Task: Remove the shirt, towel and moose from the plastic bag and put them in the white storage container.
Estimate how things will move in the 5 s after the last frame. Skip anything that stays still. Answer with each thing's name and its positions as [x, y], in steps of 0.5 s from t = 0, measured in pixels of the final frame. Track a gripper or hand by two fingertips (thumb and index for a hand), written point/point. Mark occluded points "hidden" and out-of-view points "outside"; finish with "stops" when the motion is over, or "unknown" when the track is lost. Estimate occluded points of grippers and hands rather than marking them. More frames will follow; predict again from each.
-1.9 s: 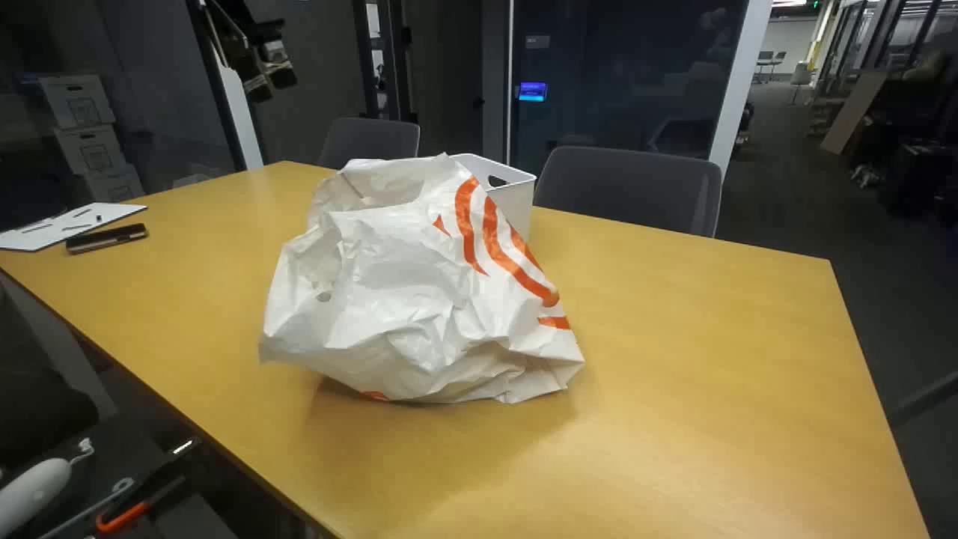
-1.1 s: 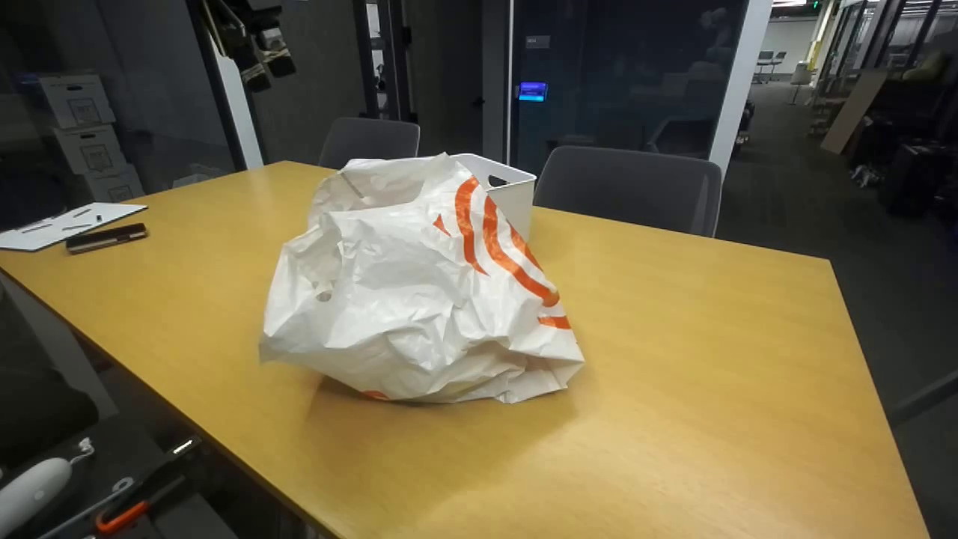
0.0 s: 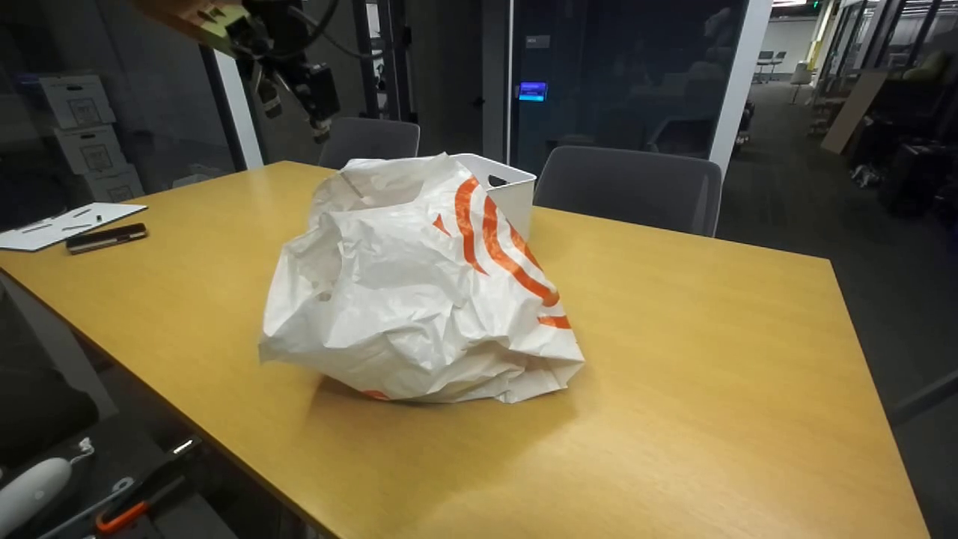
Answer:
gripper: [321, 140]/[277, 116] [286, 186]/[248, 148] [298, 215]/[261, 192] [322, 213]/[287, 190] [343, 214]/[309, 191] [346, 238]/[315, 210] [371, 287]/[344, 252] [423, 314]/[396, 282] [468, 341]/[441, 316] [461, 340]/[448, 326] [455, 326]/[452, 323]

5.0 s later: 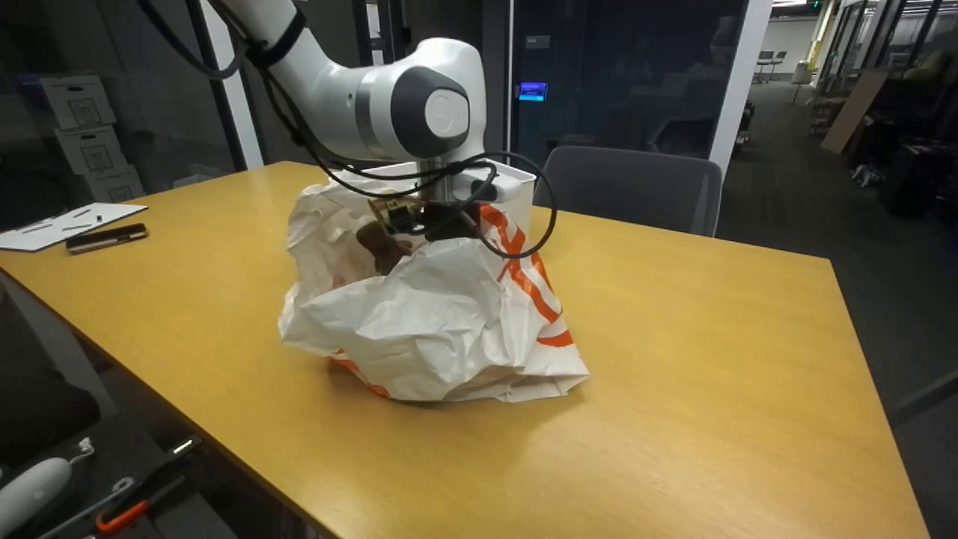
white plastic bag with orange stripes: [425, 295] [416, 296] [407, 298] [396, 304] [396, 301] [398, 298] [401, 298] [403, 300] [409, 299] stops
pink shirt: [412, 304] [380, 287] [343, 269] [269, 255] [279, 240] [296, 206] [308, 157] [350, 118] [374, 116] [381, 137] [371, 165]
grey towel: hidden hidden [373, 260] [310, 233] [308, 205] [311, 155] [322, 90] [386, 54] [411, 47] [414, 70] [412, 122]
human hand: outside outside outside outside outside outside outside [2, 126]/[6, 120] [5, 124]/[17, 123] [15, 130]/[36, 130] [35, 150]/[58, 145]
gripper: [455, 326]/[452, 323] [430, 276]/[428, 272] [375, 239]/[373, 233] [314, 215]/[311, 207] [323, 183]/[319, 176] [297, 133]/[292, 129] [307, 68]/[302, 66] [353, 15]/[349, 15] outside [391, 49]/[386, 50] [399, 106]/[394, 106]

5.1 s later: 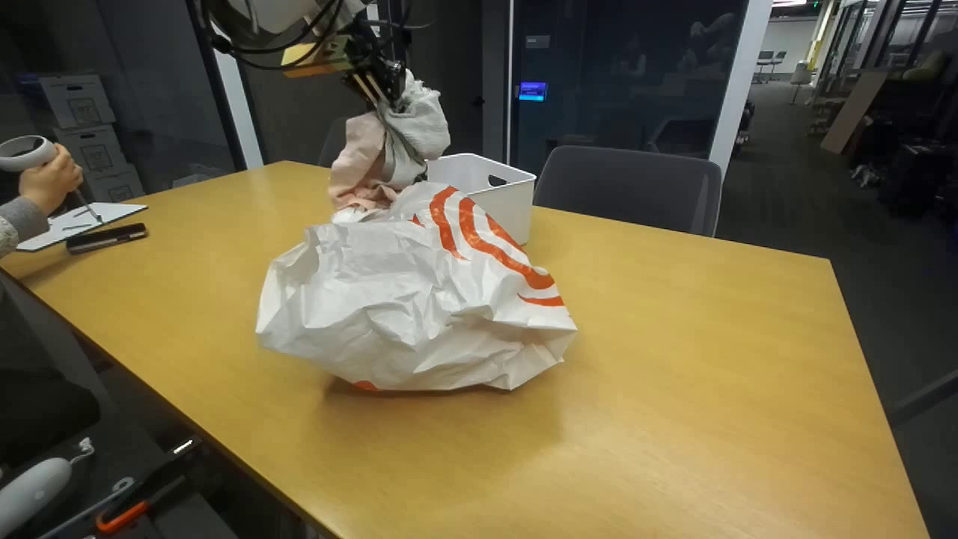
brown plush moose: hidden hidden hidden hidden hidden hidden [371, 282] [372, 284] [376, 287] [384, 292] [394, 299]
gripper: [401, 114]/[396, 114] [413, 136]/[400, 136] [427, 113]/[396, 113] [413, 125]/[386, 121] [382, 189]/[366, 169] [379, 257]/[370, 225] [381, 285]/[366, 250] [373, 303]/[348, 270] [406, 306]/[371, 283] [410, 311]/[382, 295] [403, 301]/[398, 298]

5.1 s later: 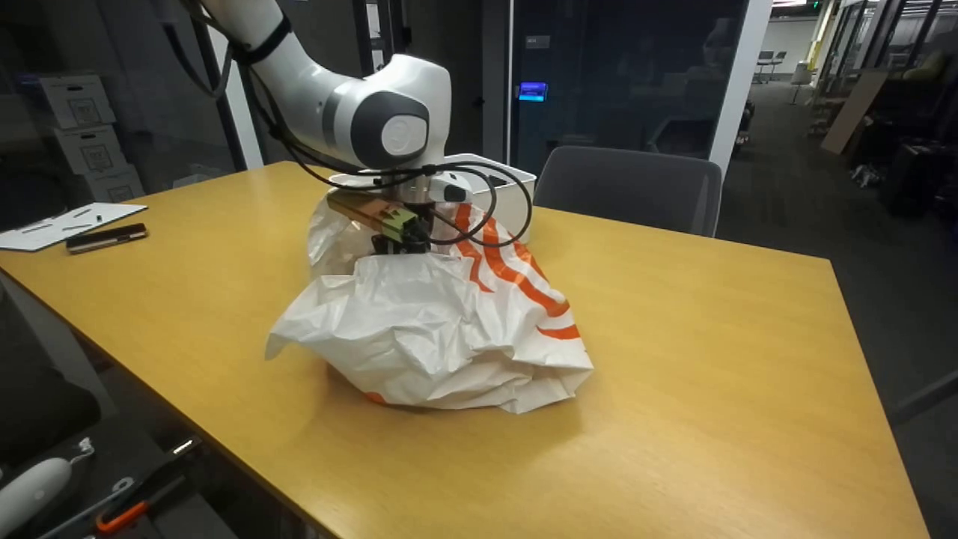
white plastic bag with orange stripes: [425, 307] [425, 306] [410, 299] [408, 296] [406, 293] [401, 292] [390, 296] stops
brown plush moose: [395, 299] [381, 283] [340, 244] [358, 231] [376, 218] [376, 200] [339, 173] [347, 136] [372, 115] [386, 103] [392, 105]
gripper: [404, 300]/[400, 298] [396, 285]/[393, 282] [335, 247]/[332, 244] [357, 217]/[354, 213] [398, 213]/[395, 209] [370, 208]/[367, 204] [296, 176]/[294, 172] [336, 137]/[332, 133] [366, 111]/[362, 108] [373, 87]/[369, 87] [386, 99]/[382, 99]

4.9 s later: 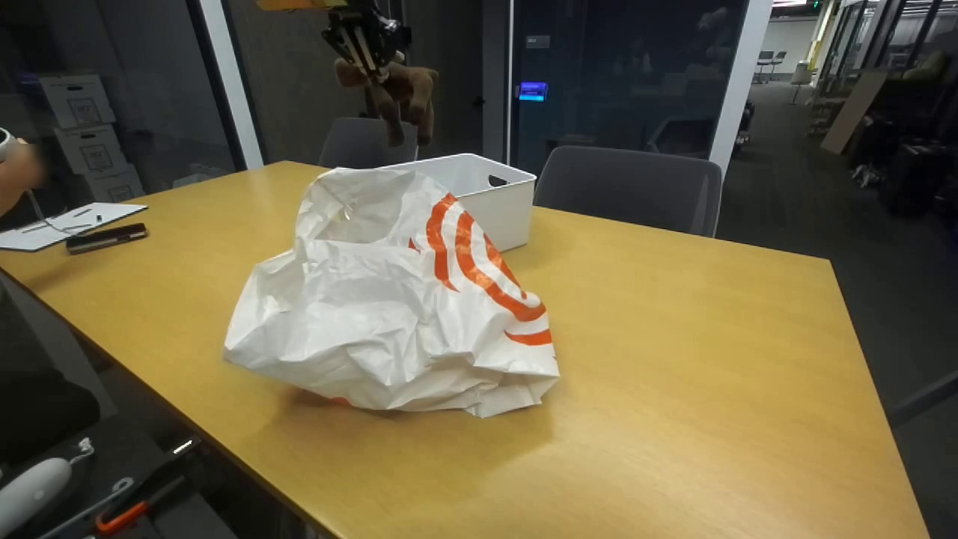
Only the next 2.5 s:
brown plush moose: [392, 93] [392, 135] hidden hidden hidden hidden
human hand: [5, 147]/[24, 142] [14, 168]/[39, 160] outside outside outside outside
gripper: [385, 88]/[381, 87] [388, 134]/[383, 134] [399, 139]/[369, 135] [389, 122]/[354, 116] [340, 103]/[321, 101] [316, 104]/[304, 104]

